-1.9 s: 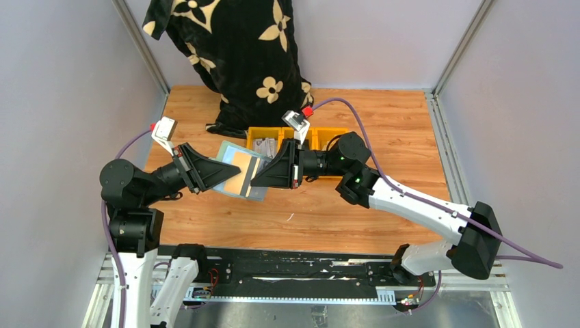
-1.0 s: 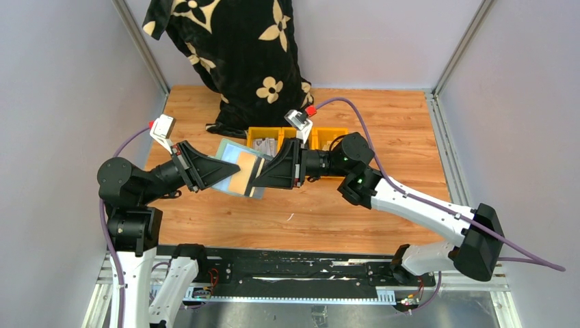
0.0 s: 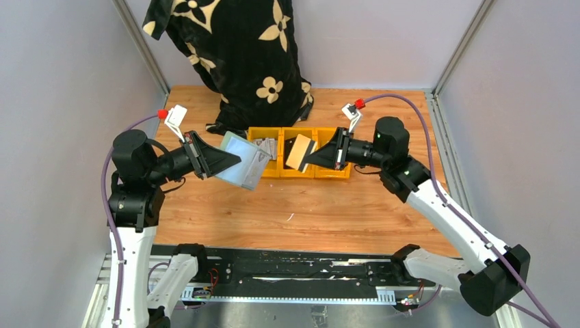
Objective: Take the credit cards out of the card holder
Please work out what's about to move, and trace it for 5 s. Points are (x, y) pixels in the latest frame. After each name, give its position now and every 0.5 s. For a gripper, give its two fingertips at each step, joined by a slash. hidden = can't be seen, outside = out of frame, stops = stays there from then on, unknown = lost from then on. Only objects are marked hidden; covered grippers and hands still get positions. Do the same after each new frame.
green and blue card holder: (242, 160) (243, 163) (244, 166) (245, 169) (246, 179) (248, 188) (251, 188) (254, 182) (251, 180) (250, 183) (250, 188)
gold card with black stripe: (301, 153) (311, 155) (321, 157) (331, 158) (332, 159) (332, 160) hidden hidden (333, 156) hidden hidden
silver VIP card: (256, 169) (257, 172) (258, 175) (258, 177) (259, 189) (260, 201) (264, 203) (265, 198) (257, 198) (255, 201) (253, 206)
robot's left gripper: (239, 157)/(239, 157) (238, 163)/(238, 163) (239, 166)/(239, 166) (240, 167)/(240, 167) (242, 170)/(242, 170) (243, 186)/(243, 186) (243, 189)/(242, 194) (241, 183)/(242, 196) (242, 177)/(243, 177) (244, 184)/(244, 184) (243, 186)/(244, 199)
robot's right gripper: (305, 159)/(305, 159) (331, 147)/(331, 147) (329, 154)/(329, 154) (329, 152)/(336, 152) (307, 125)/(322, 120) (261, 183)/(263, 162) (249, 187)/(249, 187) (262, 171)/(262, 171) (257, 172)/(257, 172) (242, 191)/(244, 177) (247, 189)/(247, 188)

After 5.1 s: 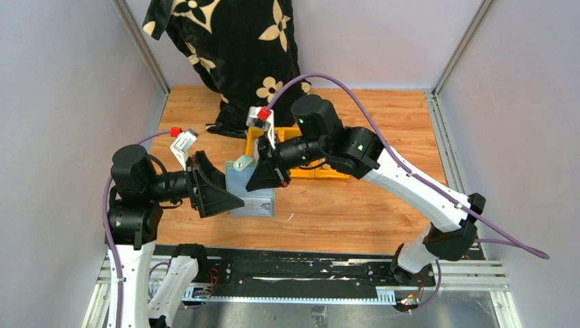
green and blue card holder: (250, 188) (251, 167) (249, 168) (248, 175) (251, 174) (253, 172) (255, 170) (250, 168) (245, 169) (244, 173) (241, 173)
silver VIP card: (253, 207) (240, 183) (237, 180) (235, 184) (237, 179) (237, 175) (239, 172) (236, 170) (231, 172) (230, 176) (232, 178)
robot's left gripper: (242, 186)/(244, 200) (243, 187)/(244, 196) (243, 182)/(243, 183) (241, 190)/(241, 191) (229, 175)/(242, 191) (234, 176)/(239, 189) (236, 176)/(236, 177) (238, 170)/(239, 170) (228, 180)/(228, 180) stops
robot's right gripper: (247, 187)/(247, 187) (254, 165)/(254, 165) (253, 171)/(257, 163) (248, 175)/(249, 172) (259, 174)/(259, 174) (257, 170)/(257, 169) (257, 170)/(258, 169) (277, 155)/(288, 145) (275, 157)/(286, 146) (269, 172)/(274, 162) (246, 192)/(250, 183)

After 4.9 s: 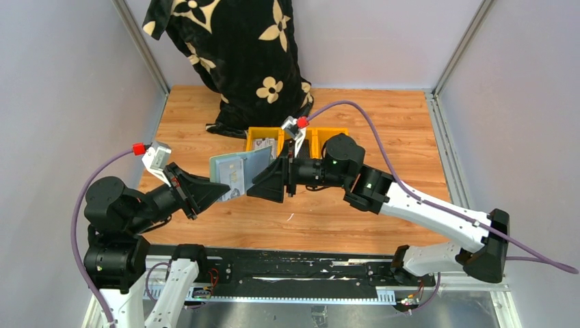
robot's left gripper: (229, 184)/(229, 184) (232, 183)/(232, 183) (229, 185)/(229, 185) (230, 188)/(230, 188) (229, 185)/(230, 185) (239, 179)/(240, 180) (240, 178)/(240, 179) (238, 178)/(239, 179) (238, 181)/(239, 181) (238, 179)/(239, 180) (239, 180)/(241, 186)
robot's right gripper: (247, 191)/(252, 181) (242, 191)/(245, 185) (242, 191)/(243, 188) (241, 196)/(243, 190) (237, 189)/(238, 188) (245, 186)/(245, 186) (254, 184)/(254, 184) (276, 164)/(282, 160) (239, 171)/(246, 165) (242, 178)/(249, 173) (239, 177)/(242, 175)

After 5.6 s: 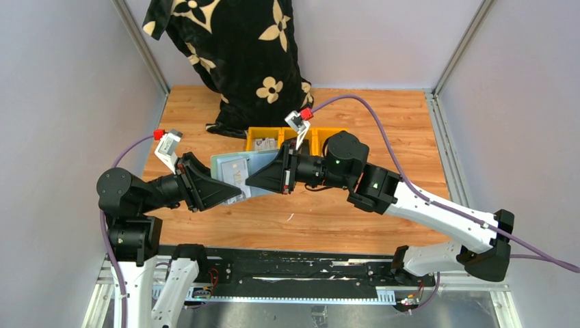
silver VIP card: (235, 179) (243, 179) (246, 179) (250, 179) (250, 178) (247, 174) (240, 175) (239, 178) (247, 182) stops
robot's right gripper: (247, 179)/(247, 179) (255, 181)/(255, 181) (249, 185)/(250, 184) (257, 185)/(257, 185) (263, 186)/(263, 186) (256, 188)/(257, 183) (248, 184)/(248, 184) (245, 186)/(245, 186) (255, 192)/(255, 191) (253, 191)/(253, 191) (258, 191)/(258, 191)

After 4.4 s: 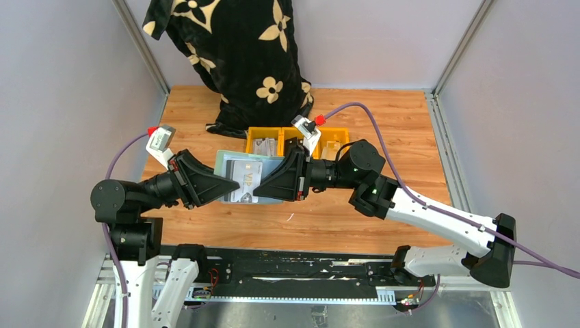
green and blue card holder: (250, 178) (253, 179) (255, 179) (250, 176) (248, 171) (242, 171) stops
silver VIP card: (246, 181) (247, 182) (248, 182) (245, 178) (241, 174) (235, 175) (232, 175) (231, 174) (230, 174) (228, 174) (234, 177)
robot's right gripper: (253, 192)/(253, 190) (256, 191)/(256, 191) (260, 190)/(260, 190) (255, 187)/(255, 186) (251, 182)/(251, 180) (244, 180)/(244, 180) (240, 181)/(240, 181) (252, 188)/(252, 188) (241, 182)/(242, 177) (238, 173)/(240, 170) (244, 172)/(244, 172)

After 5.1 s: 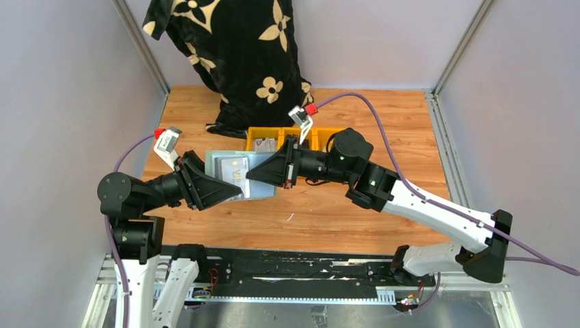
green and blue card holder: (241, 175) (240, 171) (243, 171) (243, 171) (242, 173) (242, 174) (242, 173) (243, 174) (246, 176) (248, 174) (232, 157)
silver VIP card: (235, 178) (245, 178) (246, 175) (245, 174) (244, 177) (242, 178) (242, 178) (242, 177) (247, 181) (253, 183) (275, 168)
robot's left gripper: (241, 181)/(241, 186) (239, 179)/(239, 180) (239, 174)/(239, 175) (239, 174)/(239, 174) (238, 176)/(238, 179) (239, 176)/(239, 177) (239, 173)/(239, 174) (239, 174)/(239, 178) (240, 171)/(240, 172) (239, 169)/(239, 170) (228, 154)/(229, 155)
robot's right gripper: (247, 174)/(247, 174) (256, 181)/(256, 181) (264, 188)/(264, 183) (252, 186)/(253, 182) (247, 180)/(247, 180) (245, 185)/(245, 185) (248, 190)/(248, 187) (246, 184)/(246, 184) (254, 190)/(254, 190) (260, 191)/(260, 191) (280, 178)/(280, 178)

